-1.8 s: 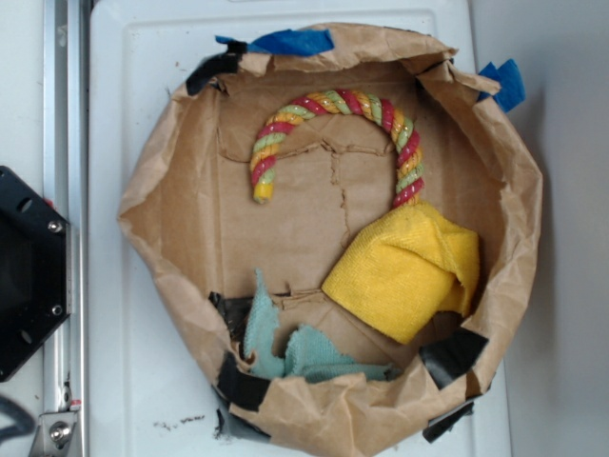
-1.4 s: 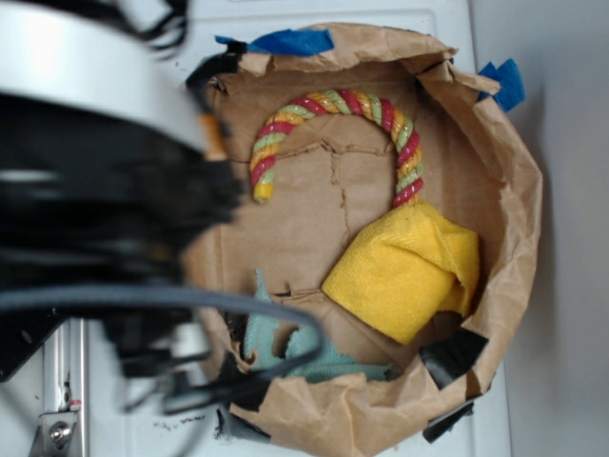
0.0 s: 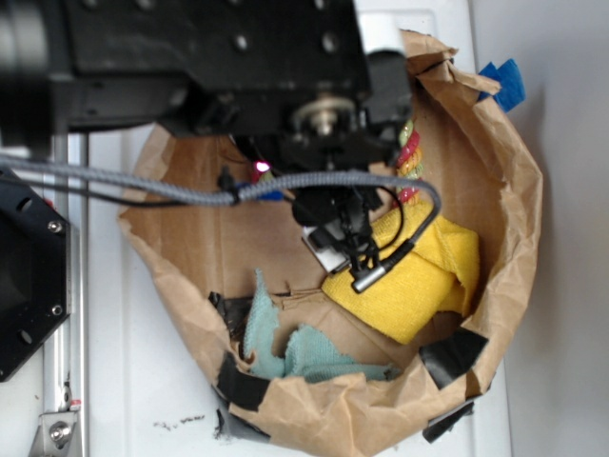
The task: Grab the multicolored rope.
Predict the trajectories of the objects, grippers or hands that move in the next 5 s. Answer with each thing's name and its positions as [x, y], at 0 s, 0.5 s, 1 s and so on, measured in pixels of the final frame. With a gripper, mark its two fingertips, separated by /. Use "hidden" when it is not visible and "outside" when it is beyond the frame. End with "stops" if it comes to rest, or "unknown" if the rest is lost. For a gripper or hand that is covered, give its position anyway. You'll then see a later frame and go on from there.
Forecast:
robot's right gripper: [277, 177]/[333, 260] [261, 184]/[307, 259] [249, 138]/[283, 218] [276, 130]/[314, 206] [298, 140]/[337, 211] [312, 148]/[349, 217] [318, 134]/[348, 211] [343, 72]/[372, 157] [355, 79]/[379, 160] [360, 116]/[373, 195] [368, 121]/[375, 200]

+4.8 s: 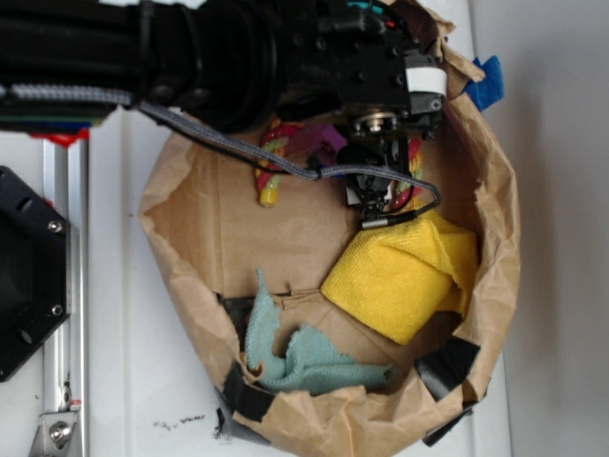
multicolored rope: [345, 146] [345, 145] [345, 144] [345, 145] [345, 146] [345, 148] [344, 151] [321, 175] [287, 207] [293, 205] [299, 210]
robot's right gripper: [366, 120]/[374, 199] [369, 115]/[374, 195] [381, 100]/[386, 181] [386, 102]/[388, 181] [390, 106]/[390, 185] [396, 121]/[394, 182] [400, 139]/[399, 174] [367, 157]/[367, 185] [308, 162]/[309, 191] [300, 159]/[305, 190] [324, 180]/[329, 214]

